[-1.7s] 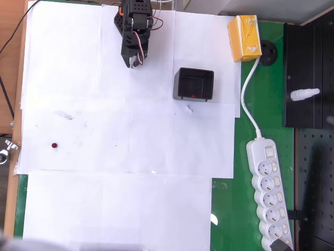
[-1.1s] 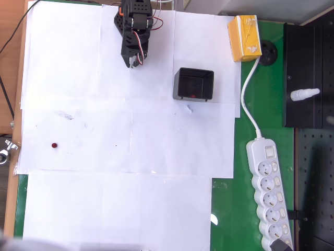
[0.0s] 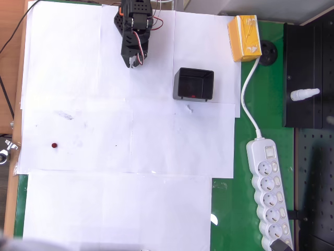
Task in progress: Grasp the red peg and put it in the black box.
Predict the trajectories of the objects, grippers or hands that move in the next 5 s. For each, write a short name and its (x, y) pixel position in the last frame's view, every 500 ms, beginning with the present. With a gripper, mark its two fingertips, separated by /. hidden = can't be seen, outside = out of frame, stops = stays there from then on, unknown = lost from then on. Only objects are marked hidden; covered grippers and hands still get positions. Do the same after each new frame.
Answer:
black robot gripper: (129, 67)/(133, 67) (129, 68)/(133, 68) (129, 69)/(133, 68) (124, 68)/(128, 67) (99, 60)/(102, 61) (74, 52)/(77, 55) (68, 62)/(71, 65) (66, 76)/(69, 78) (65, 90)/(68, 92) (64, 106)/(77, 115) (56, 124)/(73, 135)

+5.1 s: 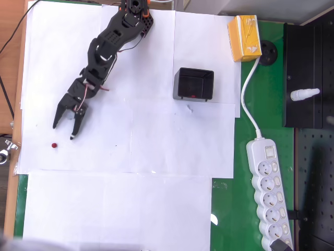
black robot gripper: (54, 128)/(71, 139) (50, 134)/(71, 146) (49, 138)/(73, 151) (46, 143)/(70, 155) (51, 145)/(74, 157) (51, 144)/(67, 154) (51, 144)/(62, 152) (49, 144)/(60, 151) (49, 144)/(56, 149) (60, 139)/(65, 143) (88, 128)/(93, 130)

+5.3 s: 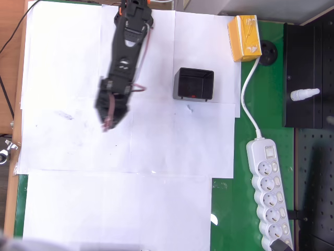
small red peg: hidden hidden (185, 91) (192, 86) stops
black robot gripper: (104, 121)/(110, 123) (152, 103)/(157, 103) (183, 91)/(190, 88) (190, 86)/(199, 82) (180, 81)/(188, 77) (144, 72)/(149, 71) (131, 68)/(135, 68) stops

